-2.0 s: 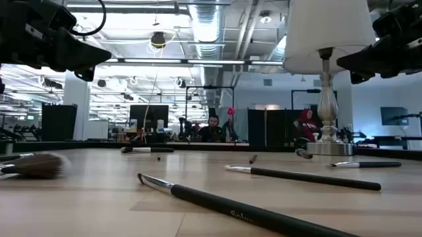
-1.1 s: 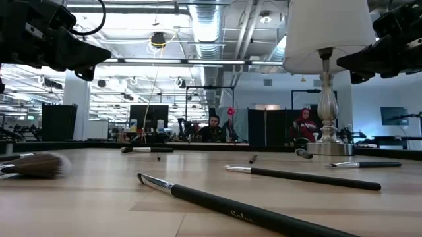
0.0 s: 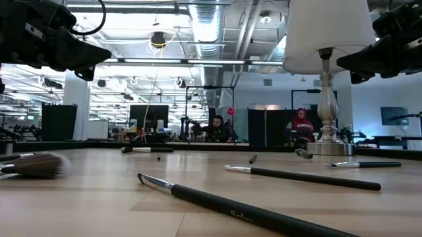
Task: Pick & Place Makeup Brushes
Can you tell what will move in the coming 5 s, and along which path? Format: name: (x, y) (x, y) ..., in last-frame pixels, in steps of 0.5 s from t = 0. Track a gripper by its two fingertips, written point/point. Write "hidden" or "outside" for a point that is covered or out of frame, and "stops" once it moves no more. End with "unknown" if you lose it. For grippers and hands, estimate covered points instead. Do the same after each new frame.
robot's left gripper: (110, 55)/(109, 55) (110, 55)/(109, 55) (110, 55)/(109, 55) (110, 55)/(109, 55) (110, 55)/(109, 55) (115, 48)/(115, 48) outside outside (171, 30)/(171, 30) (166, 50)/(166, 50) (161, 41)/(160, 39)
robot's right gripper: (337, 63)/(337, 63) (337, 63)/(337, 63) (337, 63)/(337, 63) (337, 63)/(337, 63) (337, 63)/(337, 63) (337, 63)/(337, 63) (337, 62)/(337, 63) (343, 1)/(343, 1) (324, 40)/(324, 40) (310, 40)/(310, 40) (276, 66)/(276, 66)

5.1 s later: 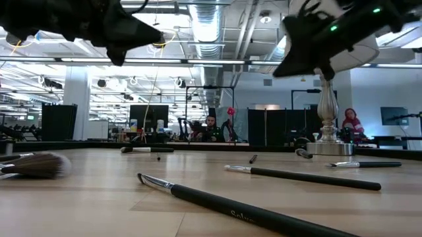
short thick black makeup brush: (304, 153) (304, 153) (304, 153) (304, 154) (304, 154) (305, 155) (306, 154) (316, 110) (328, 55) hidden hidden
robot's left gripper: (160, 36)/(160, 33) outside outside outside outside outside outside outside outside outside outside
robot's right gripper: (272, 77)/(273, 78) (282, 136)/(294, 137) (294, 139)/(305, 139) (298, 144)/(308, 144) (294, 144)/(303, 144) (299, 162)/(308, 161) (304, 161)/(306, 161) (303, 138)/(306, 138) (316, 51)/(318, 53) (368, 32)/(369, 36) outside

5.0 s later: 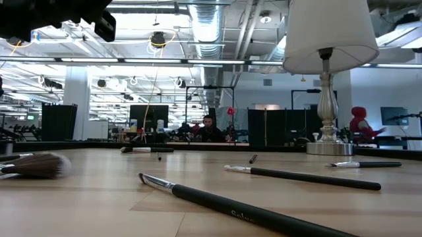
robot's left gripper: outside outside (140, 13)/(139, 10) (140, 13)/(139, 10) (138, 9)/(137, 6) (143, 20)/(142, 18) (145, 25)/(145, 23) (143, 22)/(142, 20) (139, 18)/(137, 15) (142, 38)/(141, 35) (141, 41)/(140, 38)
robot's right gripper: outside outside outside outside outside outside outside outside outside outside outside/(377, 3)

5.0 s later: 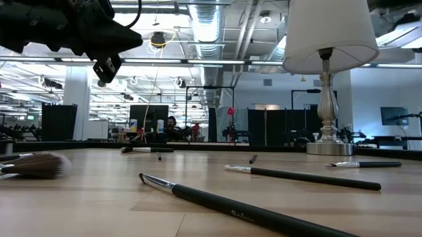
robot's left gripper: (141, 41)/(140, 38) (132, 36)/(131, 33) (117, 55)/(116, 52) (117, 63)/(115, 61) (103, 58)/(101, 56) outside outside outside outside outside outside
robot's right gripper: outside/(377, 3) outside (242, 78)/(245, 81) (234, 89)/(238, 92) (220, 121)/(227, 123) (247, 142)/(251, 142) (247, 158)/(252, 158) (255, 163)/(260, 162) (264, 166)/(268, 164) (267, 174)/(269, 172) (277, 167)/(279, 165)

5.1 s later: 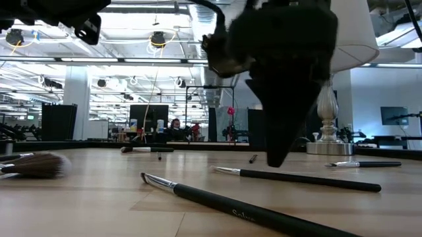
long white-tipped makeup brush: (296, 178) (296, 178) (296, 178) (295, 176) (292, 173) (303, 148) (331, 86) (359, 24) hidden hidden hidden
robot's left gripper: outside (108, 9)/(105, 6) (101, 18)/(99, 16) (102, 23)/(99, 21) stops
robot's right gripper: (269, 165)/(271, 163) (236, 161)/(240, 160) (237, 168)/(243, 167) (261, 178)/(265, 175) (270, 180)/(271, 179) (262, 178)/(262, 178) (251, 142)/(251, 142) (331, 14)/(331, 14) outside outside outside

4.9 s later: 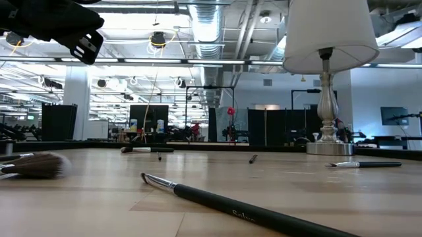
small dark-tipped makeup brush: (365, 165) (365, 165) (365, 165) (365, 165) (365, 165) (365, 165) (366, 165) (371, 165) (373, 165) (376, 148) (381, 59)
robot's left gripper: (102, 22)/(99, 19) (102, 22)/(99, 20) (103, 22)/(100, 20) (100, 20)/(97, 17) (98, 19)/(95, 16) (110, 28)/(108, 25) (118, 33)/(116, 30) (121, 35)/(120, 32) (120, 35)/(119, 32) (120, 36)/(119, 33) (114, 41)/(113, 39)
robot's right gripper: outside outside outside (337, 53)/(335, 57) (353, 90)/(350, 90) (371, 132)/(365, 131) (360, 155)/(354, 153) (366, 170)/(360, 168) (364, 173)/(363, 172) (353, 158)/(351, 158) (370, 58)/(368, 60)

